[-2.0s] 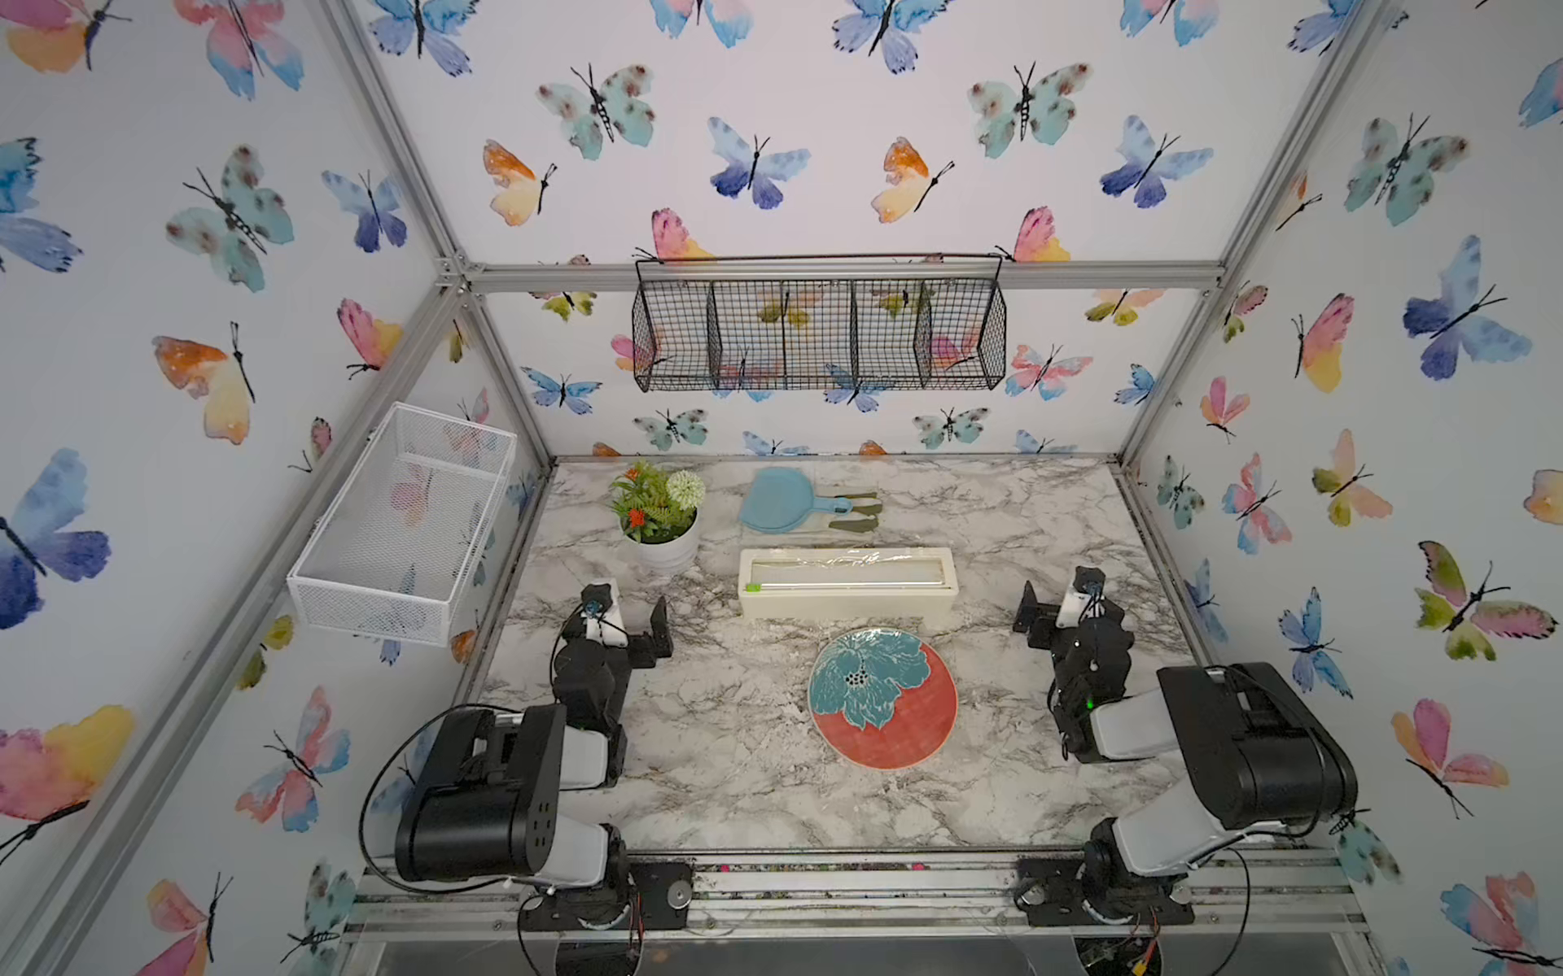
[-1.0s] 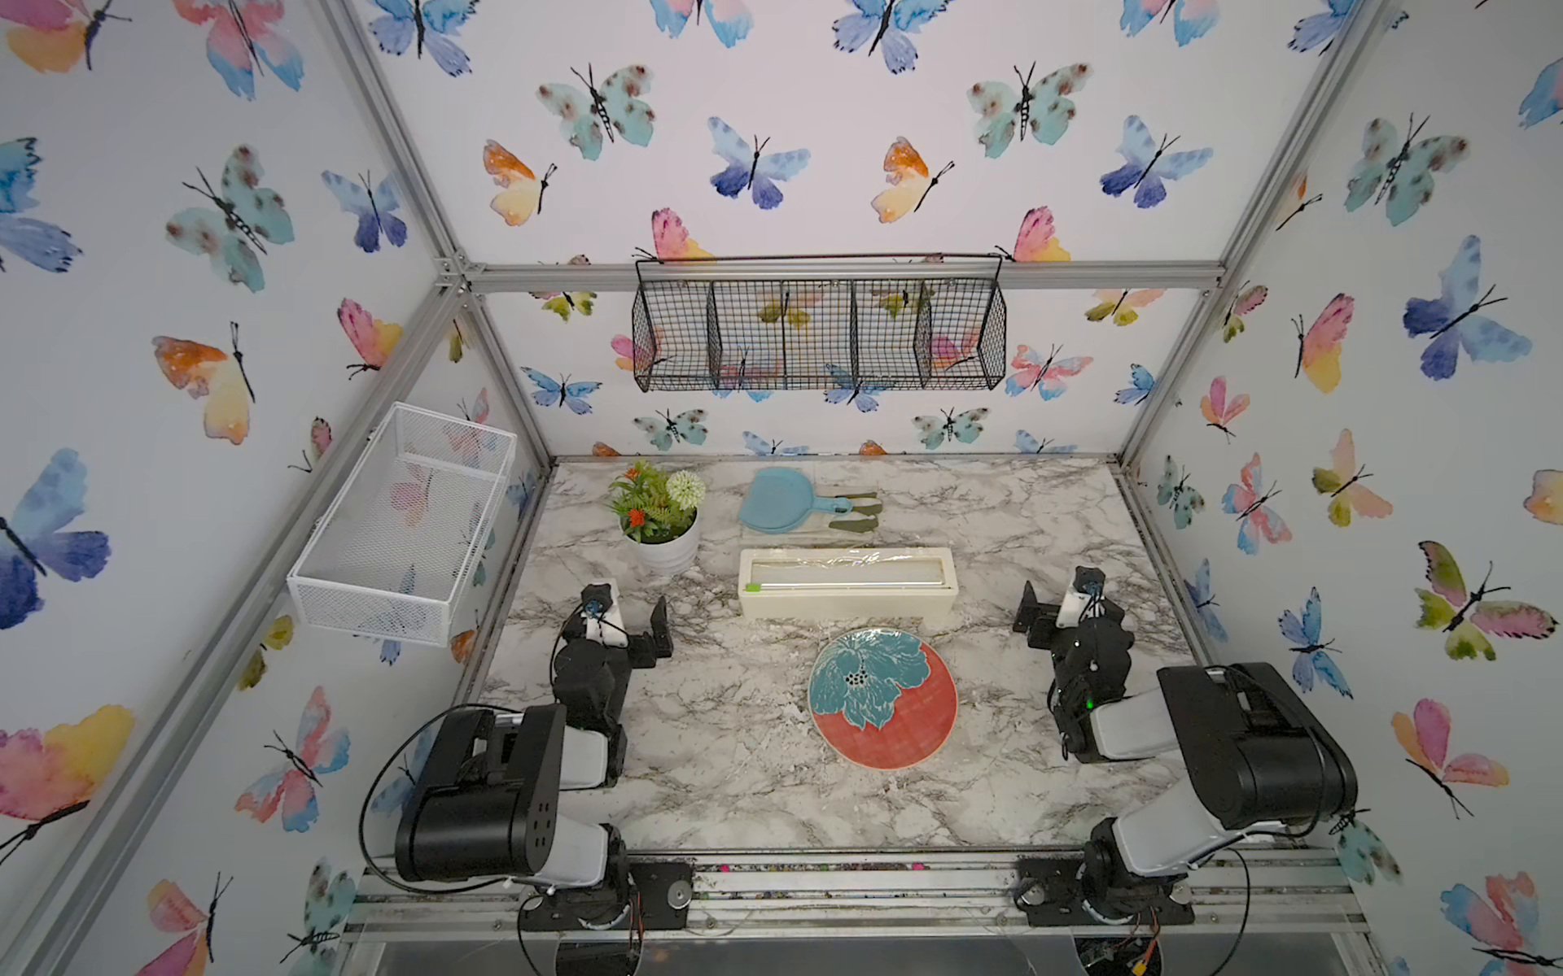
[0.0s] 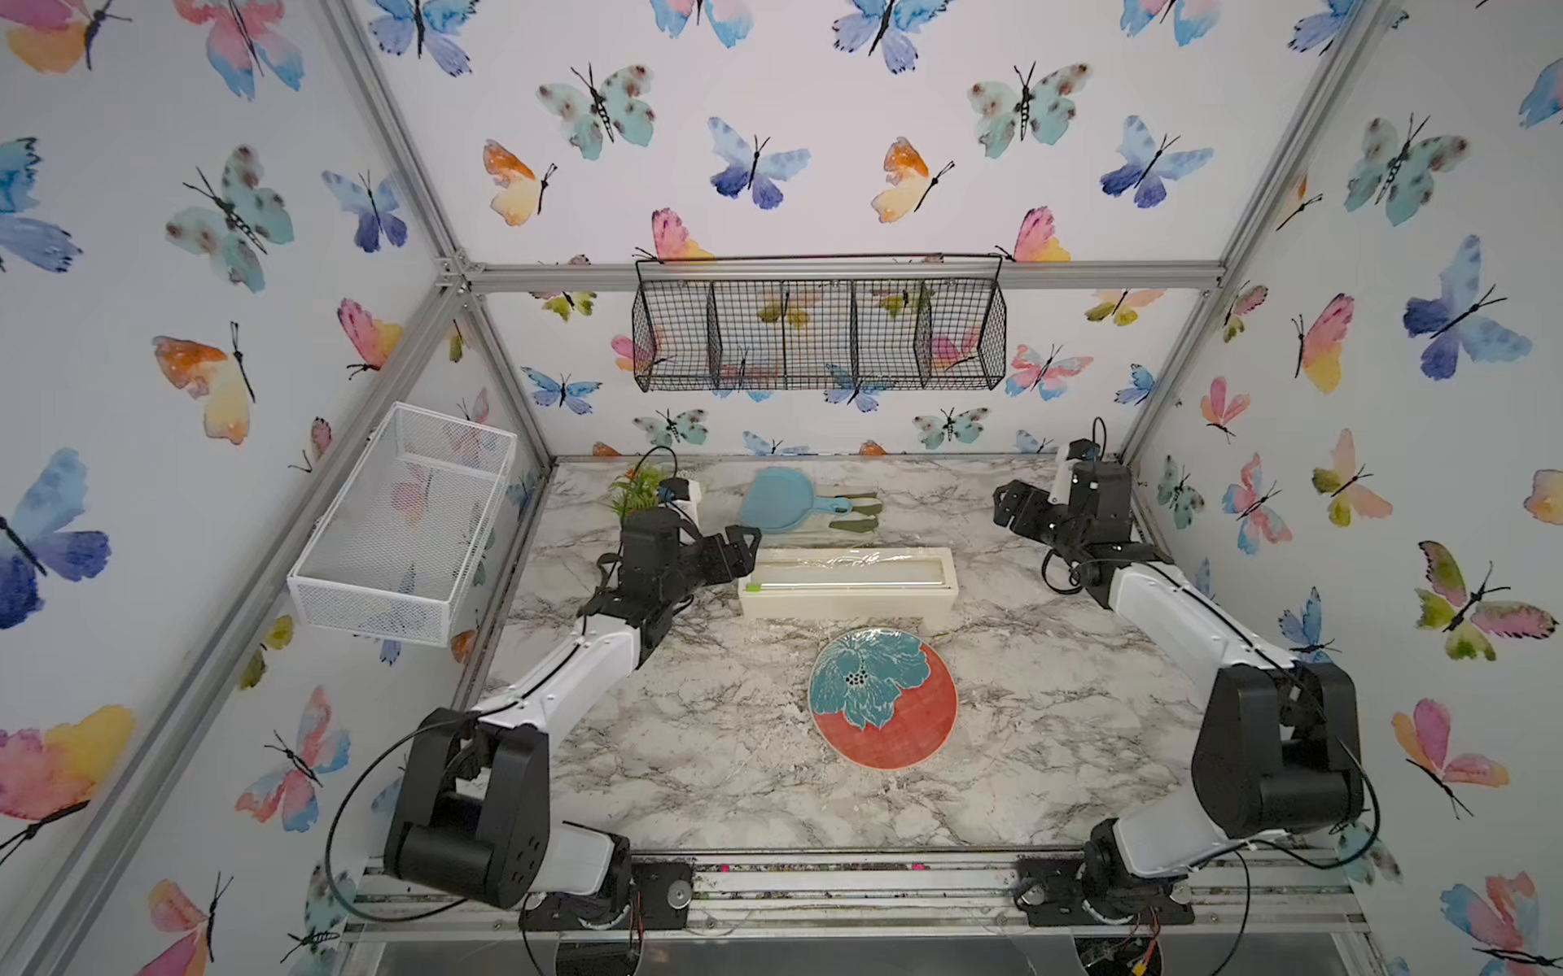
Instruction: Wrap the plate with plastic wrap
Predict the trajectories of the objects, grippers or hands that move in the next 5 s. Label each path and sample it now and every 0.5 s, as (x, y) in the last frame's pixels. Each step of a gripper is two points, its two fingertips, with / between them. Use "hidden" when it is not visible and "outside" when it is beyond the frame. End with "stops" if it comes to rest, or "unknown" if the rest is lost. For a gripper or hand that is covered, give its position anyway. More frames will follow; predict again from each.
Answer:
clear plastic wrap sheet: (847, 559) (847, 559) (847, 559) (847, 559) (846, 559) (845, 556) (846, 551) (849, 545) (860, 550) (864, 539) (868, 521)
robot's left gripper: (714, 541)/(757, 533) (741, 540)/(772, 537) (750, 550)/(777, 549) (759, 552)/(777, 553) (771, 555)/(773, 555) (768, 548)/(770, 548) (772, 535)/(773, 535) (770, 522)/(771, 522) (787, 539)/(788, 539) (781, 510)/(782, 510) (786, 459)/(788, 459)
robot's right gripper: (994, 488)/(1039, 503) (919, 507)/(948, 511) (891, 522)/(919, 522) (891, 533)/(913, 530) (901, 533)/(906, 532) (910, 524)/(911, 524) (916, 518)/(916, 518) (928, 503)/(928, 503) (947, 506)/(947, 506) (956, 486)/(956, 486) (961, 444)/(962, 444)

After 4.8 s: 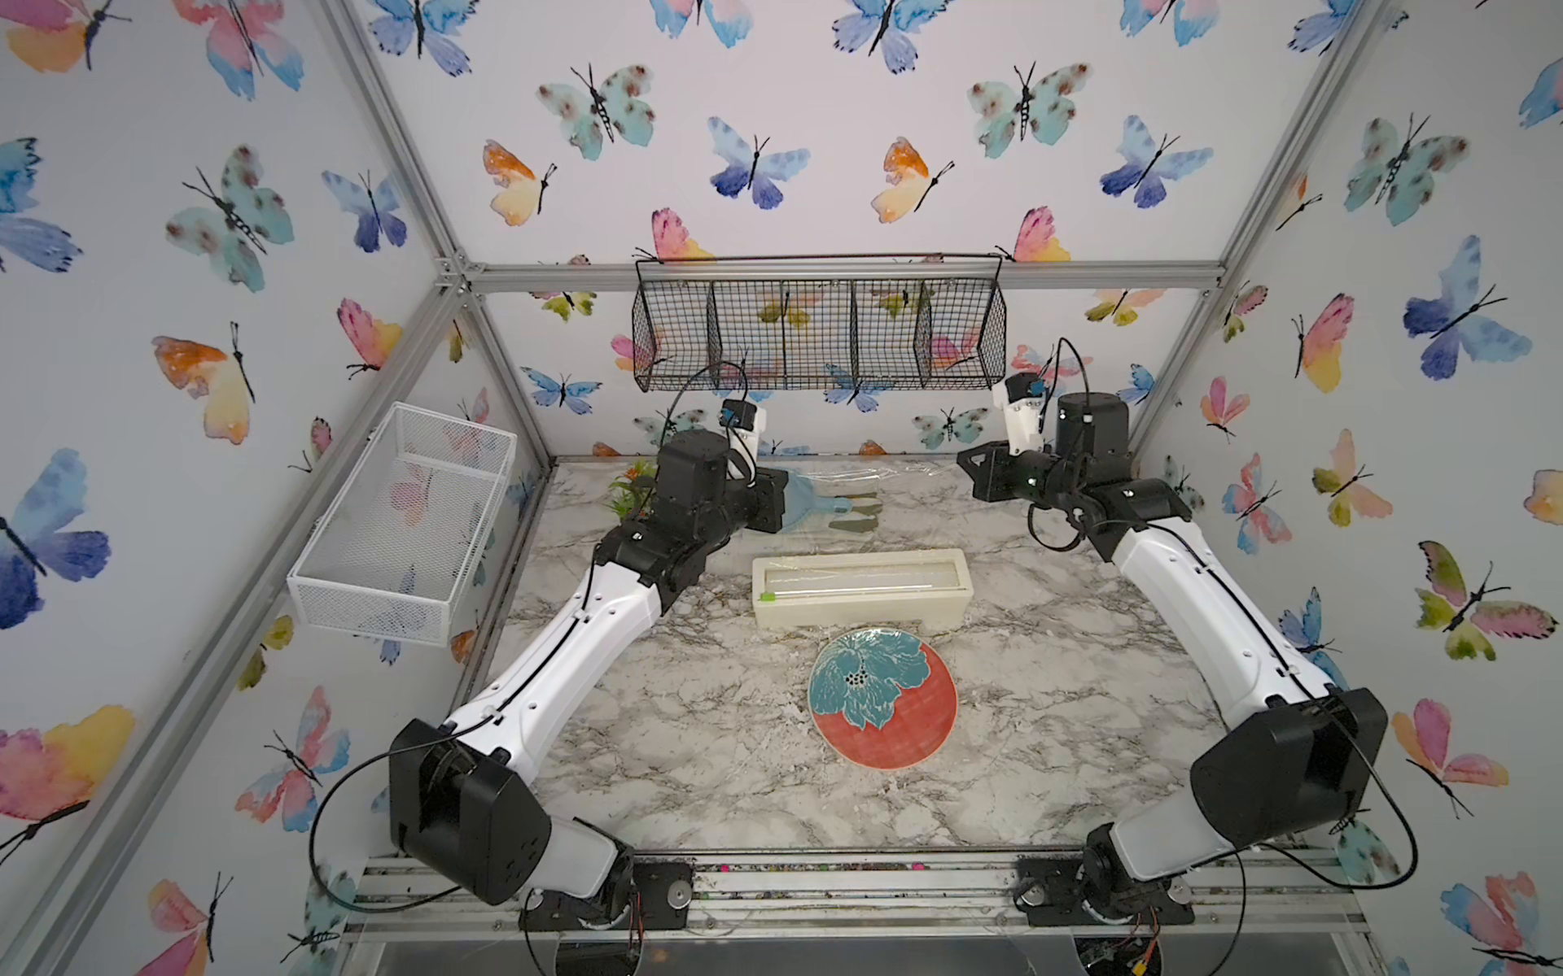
clear plastic wrap sheet: (867, 525) (869, 515) (871, 511) (873, 511) (877, 572) (879, 642) (878, 663) (877, 678) (877, 681) (879, 676) (872, 669)
robot's left gripper: (784, 475)/(785, 475) (785, 452)/(787, 452) (786, 448)/(788, 448) (786, 440)/(788, 440) (807, 593)/(808, 593) (804, 730)/(806, 731) (798, 774)/(800, 774) (794, 788)/(795, 788) (796, 776)/(798, 776) (808, 737)/(809, 738) (805, 724)/(806, 724)
robot's right gripper: (960, 455)/(960, 455) (965, 439)/(965, 439) (973, 437)/(973, 437) (980, 426)/(981, 426) (984, 558)/(984, 558) (969, 684)/(970, 684) (973, 730)/(974, 731) (972, 758)/(973, 758) (967, 739)/(967, 740) (957, 701)/(958, 701) (949, 682)/(978, 698)

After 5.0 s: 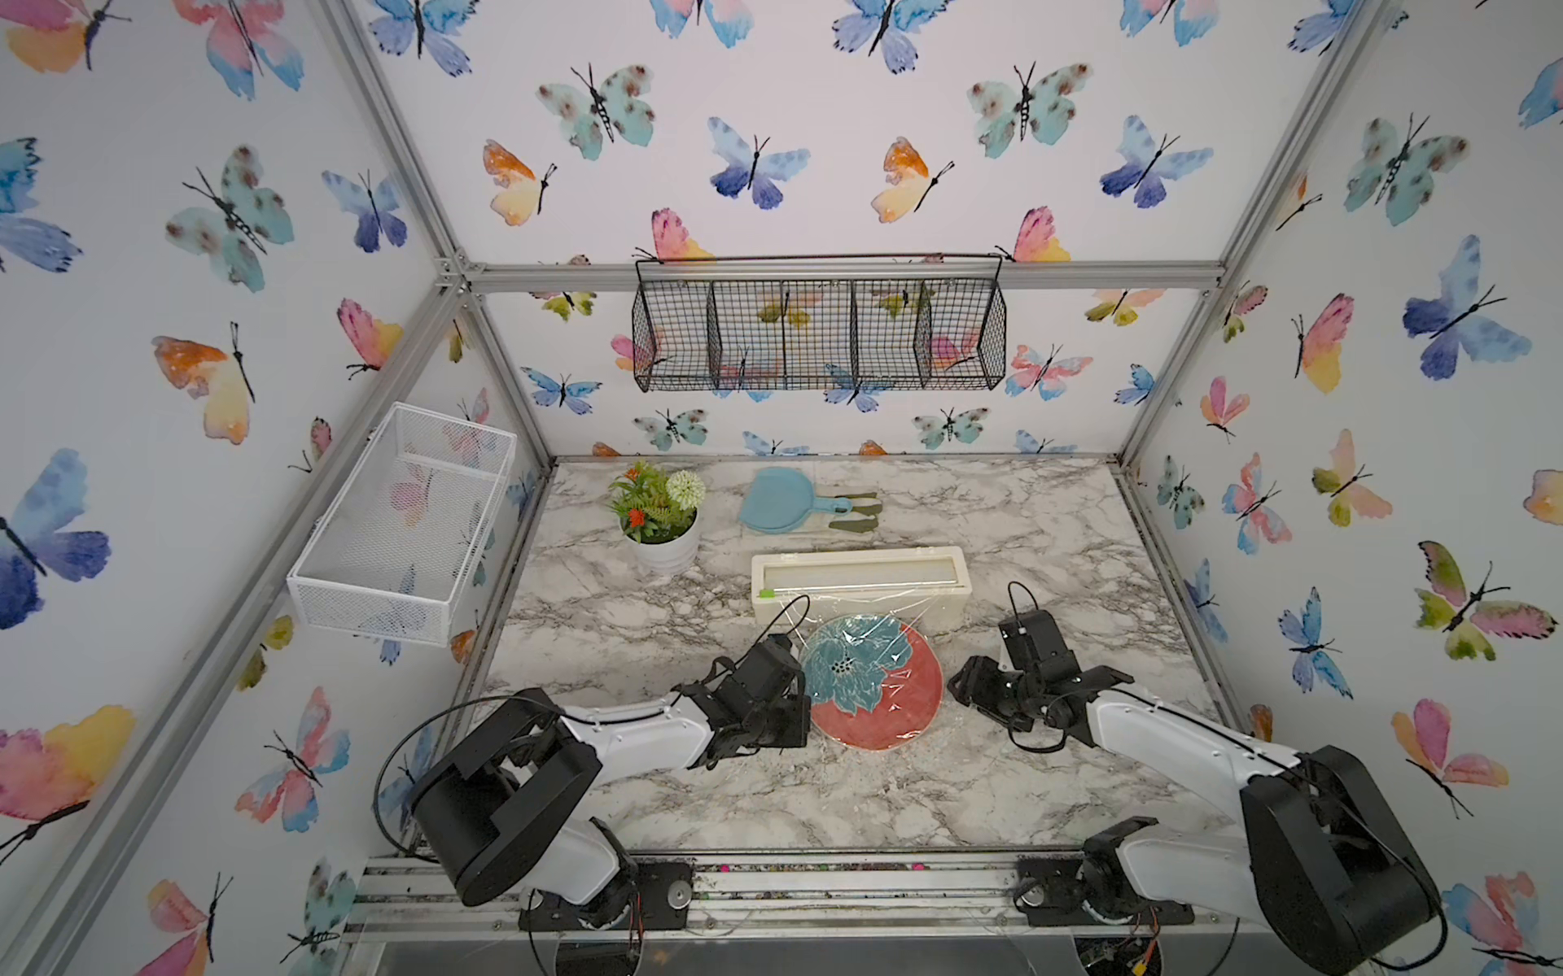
robot's left gripper: (805, 724)/(806, 724) (804, 723)/(805, 723) (804, 723)/(806, 723) (807, 726)/(809, 726) (807, 726)/(809, 726) (776, 680)/(812, 672) (788, 701)/(808, 680) (803, 697)/(819, 678) (811, 687)/(824, 673) (815, 681)/(817, 679) (784, 709)/(808, 692)
robot's right gripper: (949, 682)/(978, 698) (938, 668)/(962, 687) (925, 679)/(944, 705) (913, 682)/(924, 698) (914, 681)/(916, 683) (928, 690)/(930, 692) (925, 681)/(926, 683) (921, 676)/(922, 679) (916, 672)/(917, 674) (915, 669)/(916, 671) (915, 693)/(916, 696)

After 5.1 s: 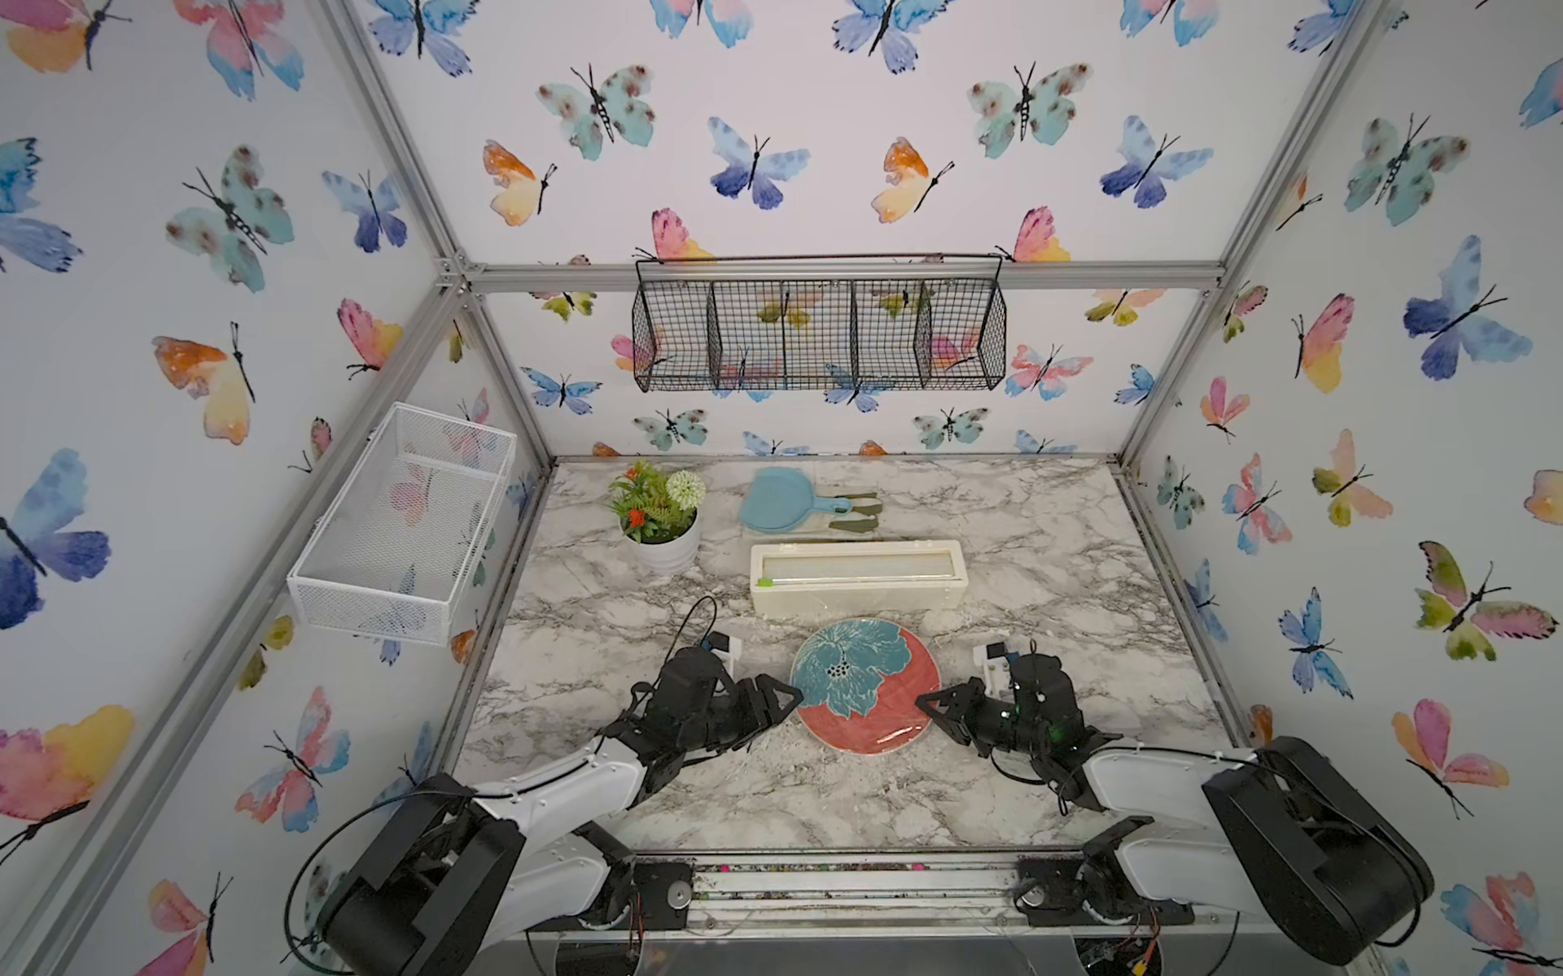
robot's left gripper: (775, 713)/(801, 697) (763, 696)/(785, 684) (768, 636)/(785, 628) (762, 620)/(778, 613) (740, 584)/(756, 577) (745, 587)/(758, 581) (753, 608)/(765, 602) (762, 591)/(772, 586) (739, 567)/(750, 561) (752, 552)/(773, 543) (764, 568)/(780, 564)
robot's right gripper: (915, 700)/(917, 702) (917, 711)/(919, 713) (923, 721)/(925, 723) (919, 711)/(929, 723) (933, 684)/(959, 703) (922, 611)/(951, 622) (926, 577)/(957, 588) (926, 555)/(954, 567) (890, 513)/(912, 516) (794, 556)/(823, 552) (773, 570)/(811, 564)

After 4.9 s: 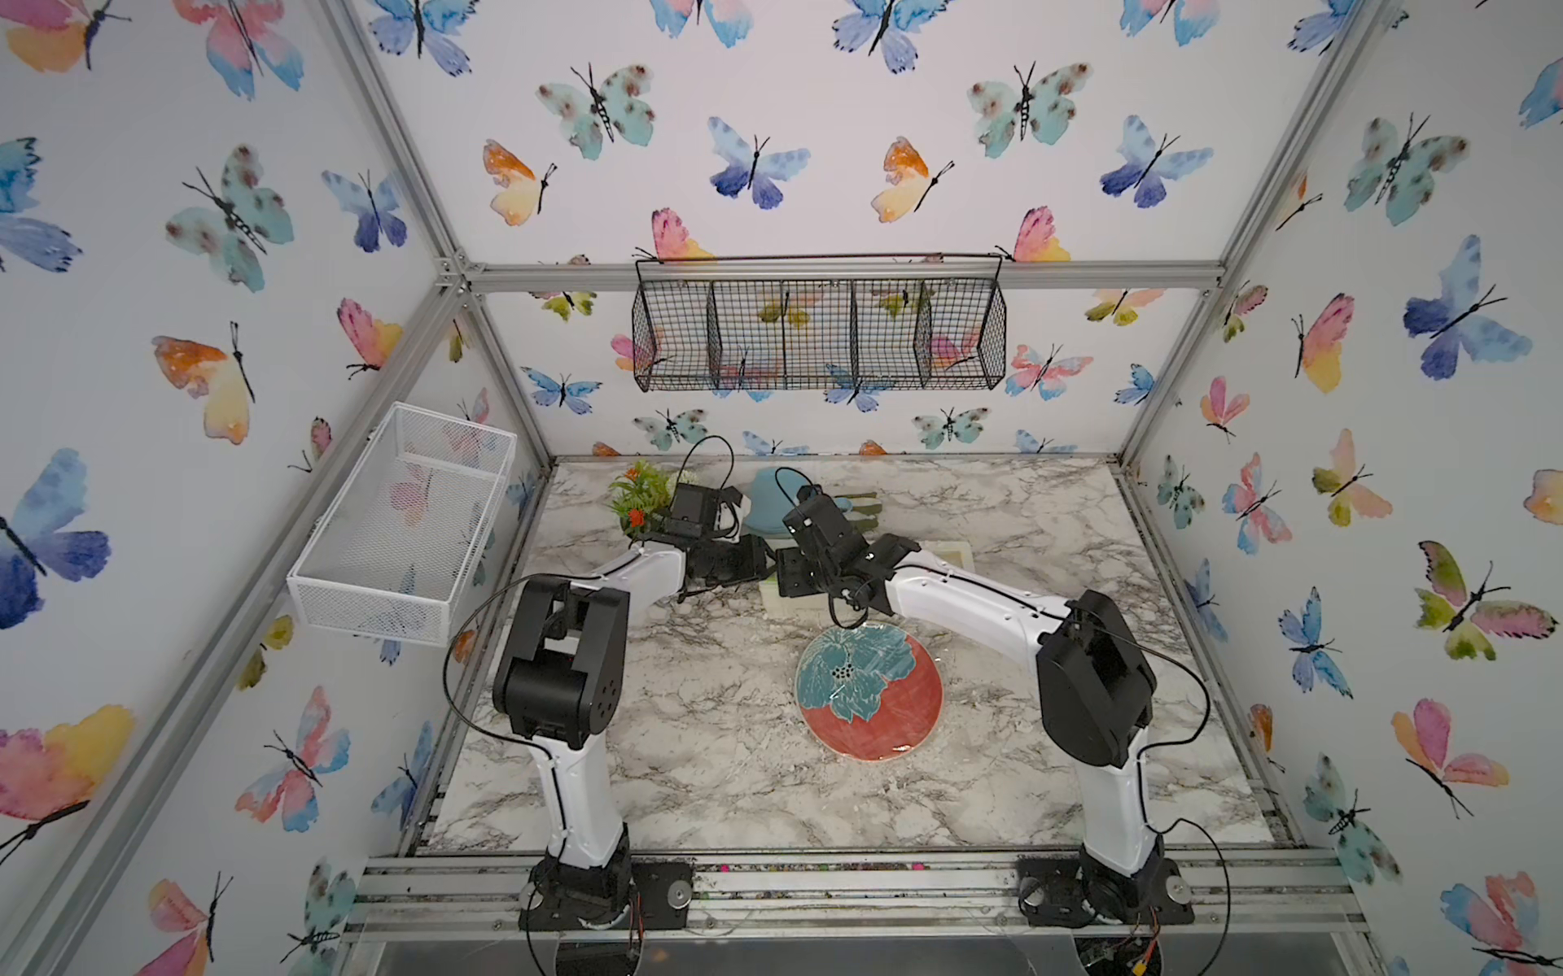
robot's left gripper: (764, 567)/(783, 563) (765, 566)/(778, 563) (758, 571)/(780, 564) (739, 580)/(762, 574) (763, 635)/(779, 629) (781, 622)/(796, 617) (791, 615)/(794, 614) (789, 624)/(792, 623) (787, 626)/(790, 625) stops
robot's right gripper: (776, 566)/(813, 560) (765, 568)/(801, 563) (770, 564)/(805, 559) (784, 517)/(816, 512) (773, 537)/(802, 531) (771, 538)/(800, 533) (768, 540)/(795, 535) (760, 566)/(786, 560) stops

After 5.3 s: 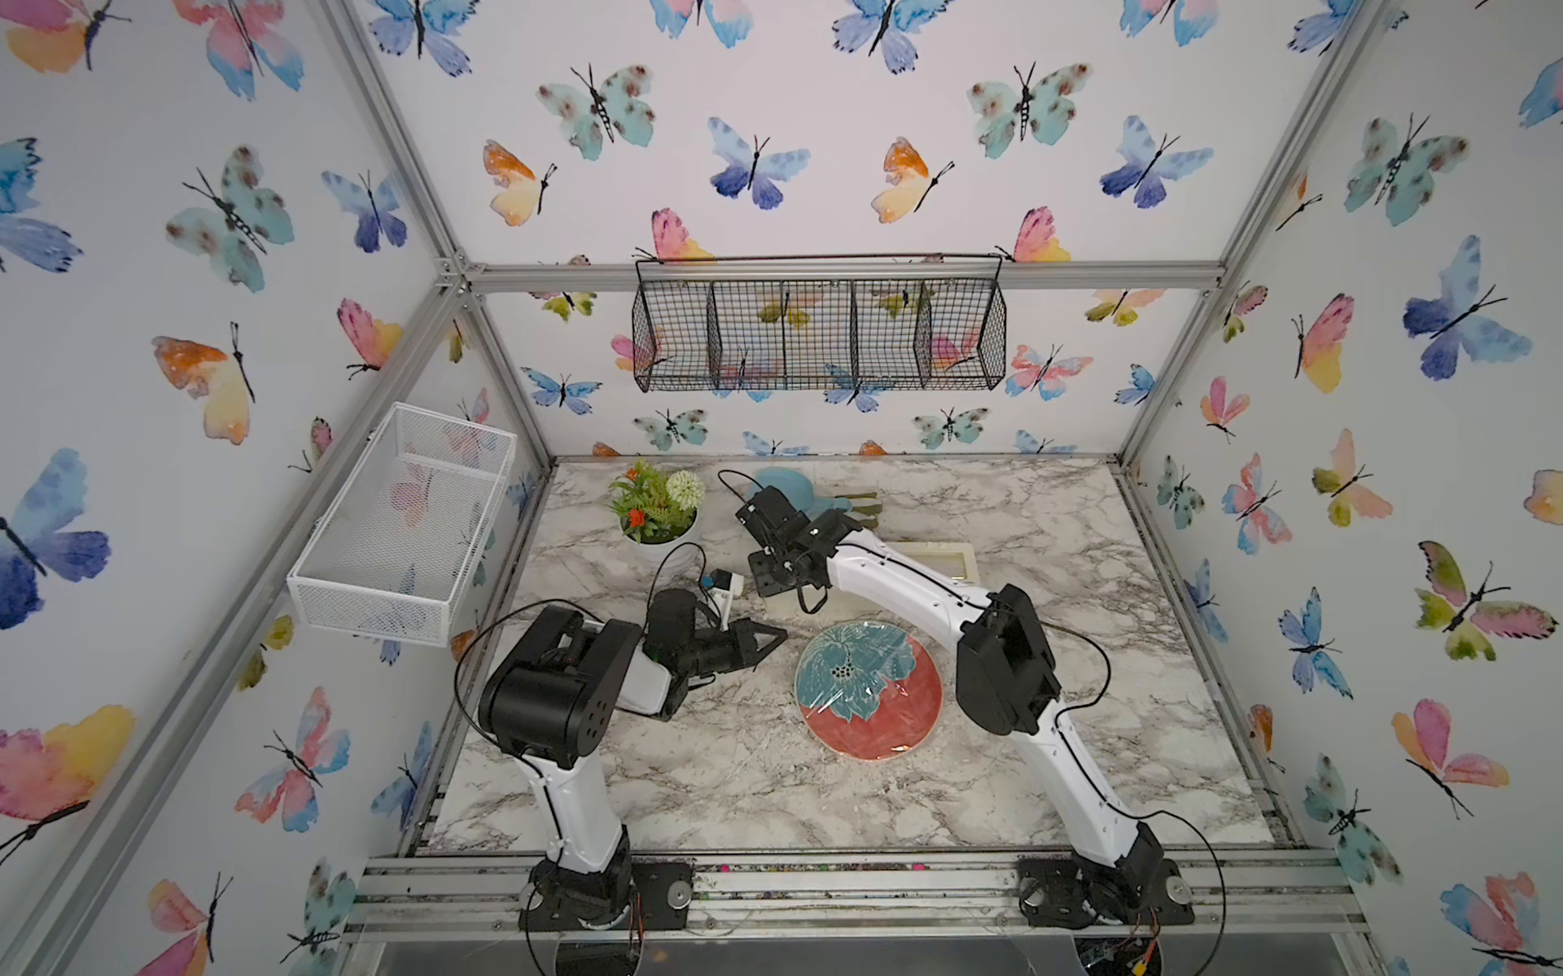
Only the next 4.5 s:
cream wrap dispenser box: (869, 576) (879, 583) (882, 583) (891, 588) stops
robot's left gripper: (786, 635)/(787, 635) (785, 634)/(786, 634) (785, 633)/(786, 633) (785, 633)/(786, 633) (786, 634)/(787, 633) (780, 635)/(791, 631) (808, 614)/(820, 614) (796, 625)/(814, 626) (809, 619)/(820, 619) (815, 619)/(817, 618)
robot's right gripper: (764, 571)/(785, 564) (776, 573)/(790, 569) (783, 575)/(803, 569) (797, 583)/(817, 578) (813, 589)/(833, 584) (818, 583)/(851, 574) (824, 567)/(850, 561) (819, 576)/(845, 570) (816, 583)/(841, 577) (804, 582)/(828, 576)

